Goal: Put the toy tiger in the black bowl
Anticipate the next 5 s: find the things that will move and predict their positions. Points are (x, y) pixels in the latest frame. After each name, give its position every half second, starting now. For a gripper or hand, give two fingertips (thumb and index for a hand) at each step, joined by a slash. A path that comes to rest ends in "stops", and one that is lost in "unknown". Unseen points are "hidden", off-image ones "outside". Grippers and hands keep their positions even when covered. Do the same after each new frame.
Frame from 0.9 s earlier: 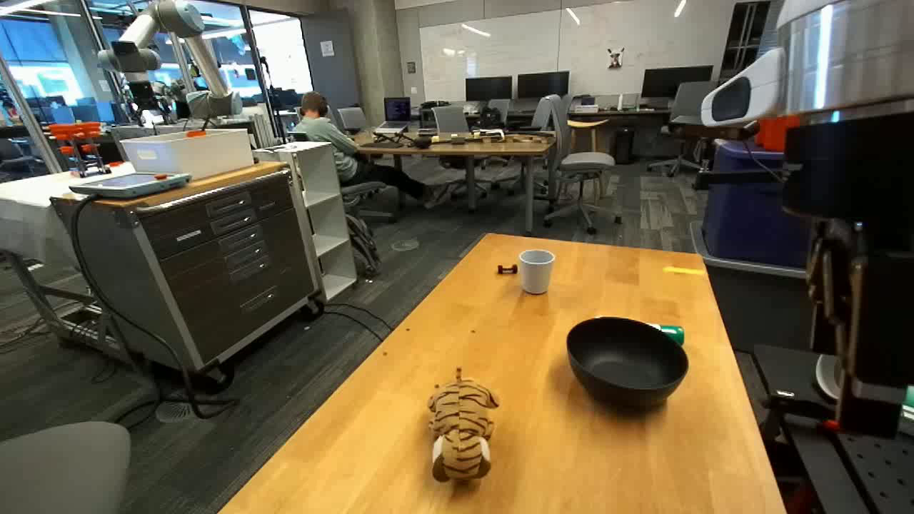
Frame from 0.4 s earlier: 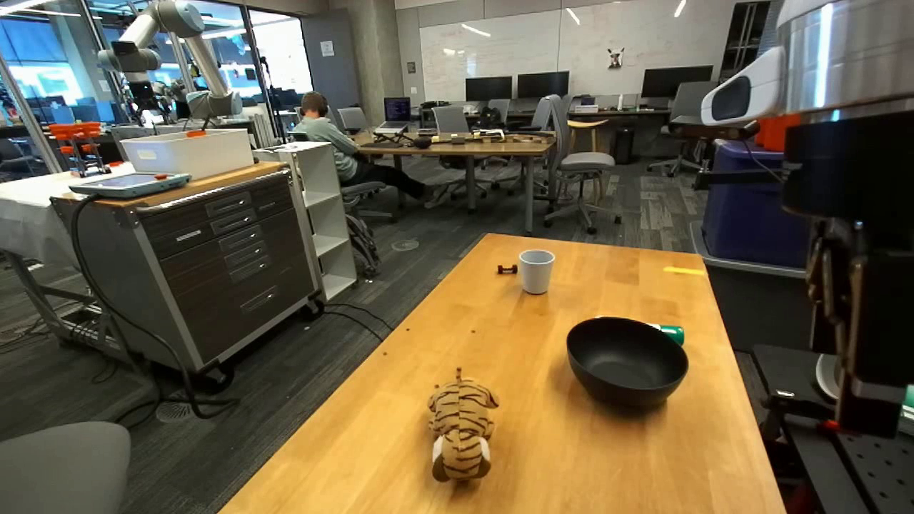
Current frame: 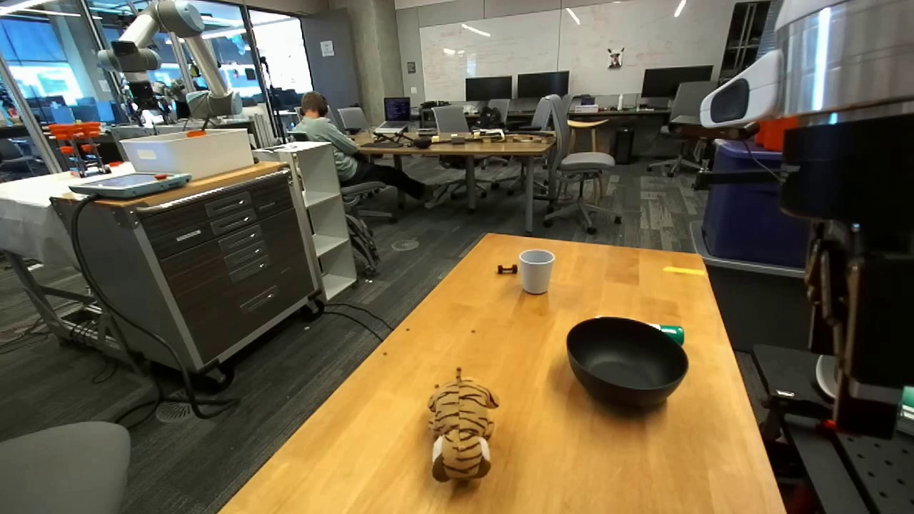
striped toy tiger: (461, 427) (461, 427) (461, 427) (461, 427) (458, 430) (455, 434) (453, 438) (456, 430) (470, 361) (528, 330) (586, 336)
human hand: outside outside outside outside outside outside (778, 113)/(754, 121) (816, 71)/(787, 84) (845, 69)/(817, 80) (862, 89)/(832, 99) (863, 115)/(835, 122)
gripper: (826, 353)/(856, 426) (729, 364)/(720, 426) (601, 371)/(553, 420) (516, 373)/(454, 408) (489, 388)/(428, 418) (482, 408)/(429, 436) (466, 422)/(446, 434) (464, 415)/(456, 420) (480, 348)/(472, 352) (539, 312)/(531, 315) (601, 325)/(595, 328)

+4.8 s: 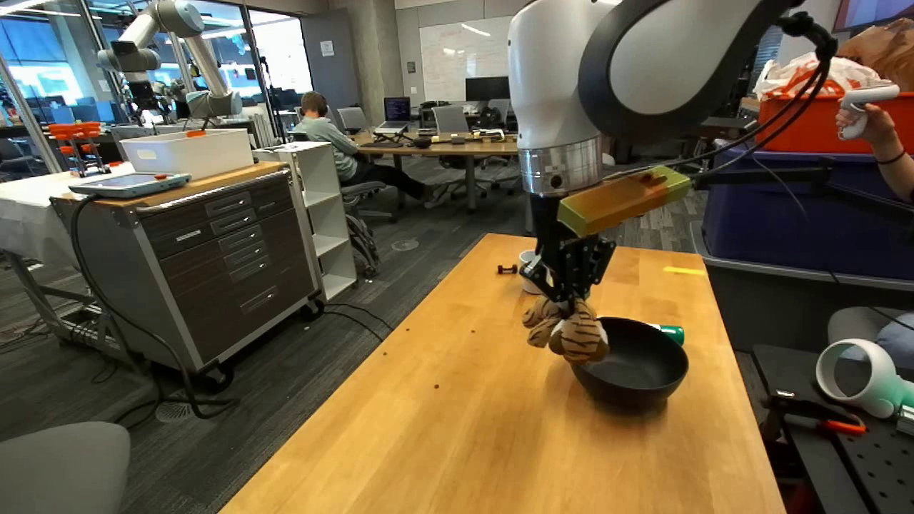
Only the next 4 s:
striped toy tiger: (567, 328) (614, 347) (612, 352) (607, 355) (602, 358) stops
black bowl: (627, 361) (627, 361) (620, 360) (613, 359) stops
human hand: (868, 106)/(840, 114) (856, 128)/(829, 134) (855, 132)/(828, 134) (854, 135)/(828, 133) (855, 135)/(829, 130) (865, 116)/(836, 120) (874, 100)/(843, 111) outside outside
gripper: (577, 317)/(571, 320) (626, 333)/(620, 336) (634, 344)/(628, 347) (614, 351)/(604, 356) (620, 343)/(584, 360) (615, 341)/(573, 364) (607, 332)/(568, 356) (608, 338)/(578, 371) (636, 353)/(618, 396)

